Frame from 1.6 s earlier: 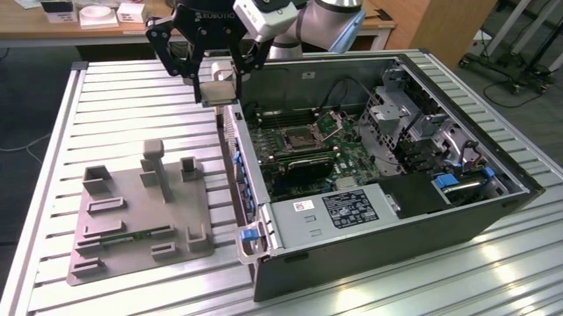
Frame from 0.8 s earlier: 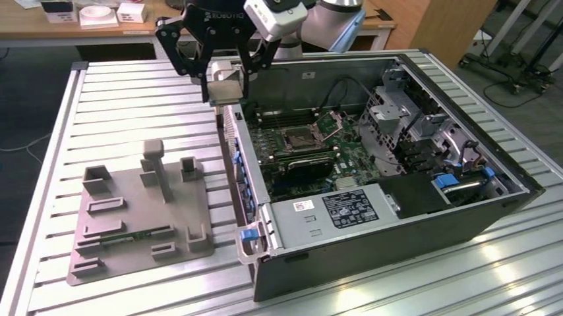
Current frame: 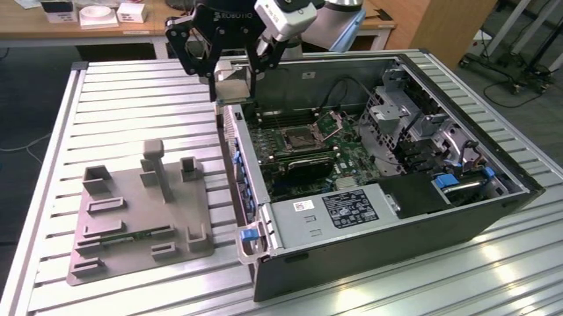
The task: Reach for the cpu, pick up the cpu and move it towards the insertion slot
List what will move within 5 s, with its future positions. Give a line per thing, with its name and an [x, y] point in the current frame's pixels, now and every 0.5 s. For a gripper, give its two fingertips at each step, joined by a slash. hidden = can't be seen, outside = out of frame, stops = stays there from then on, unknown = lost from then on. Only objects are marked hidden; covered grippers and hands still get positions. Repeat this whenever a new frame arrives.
square silver CPU: [232, 91] [237, 91] [242, 90] [246, 90] [249, 90] [253, 89] [256, 89] [256, 89] [258, 89] [262, 89] [266, 88]
gripper: [271, 136]/[241, 140] [275, 135]/[245, 139] [279, 135]/[249, 139] [283, 135]/[253, 138] [286, 134]/[257, 138] [290, 134]/[260, 138] [292, 134]/[262, 137] [292, 134]/[262, 137] [293, 133]/[264, 137] [297, 133]/[268, 137] [301, 133]/[272, 136]

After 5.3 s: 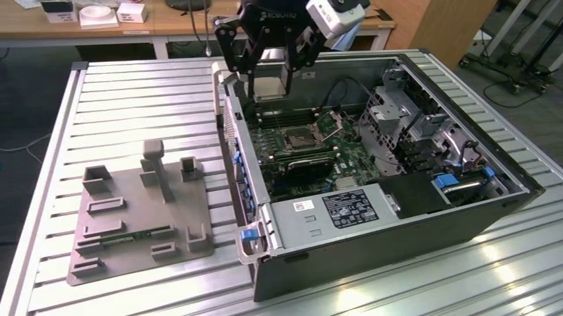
square silver CPU: [268, 88] [273, 88] [277, 88] [282, 87] [286, 86] [291, 86] [296, 86] [300, 85] [305, 84] stops
gripper: [303, 132]/[274, 136] [307, 132]/[278, 135] [311, 131]/[283, 135] [315, 131]/[287, 135] [319, 130]/[291, 134] [323, 130]/[296, 134] [327, 130]/[300, 133] [331, 129]/[304, 132] [336, 127]/[309, 130] [337, 124]/[310, 128] [336, 122]/[310, 125]

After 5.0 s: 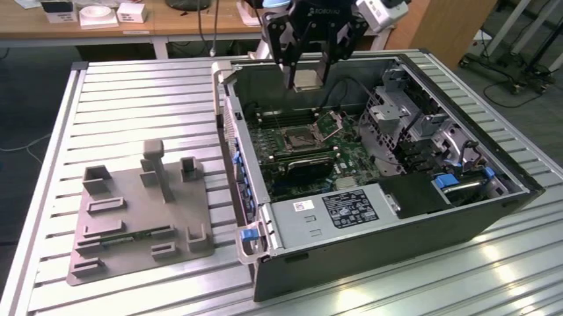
square silver CPU: [306, 80] [307, 79] [308, 77] [311, 76] [312, 75] [314, 74] [315, 74] stops
gripper: [336, 122]/[310, 125] [336, 121]/[311, 124] [337, 119]/[312, 122] [339, 117]/[314, 120] [341, 116]/[316, 119] [342, 115]/[317, 118] [343, 115]/[318, 118] [343, 115]/[318, 118] [342, 114]/[317, 116] [342, 111]/[317, 113] [343, 108]/[319, 111]

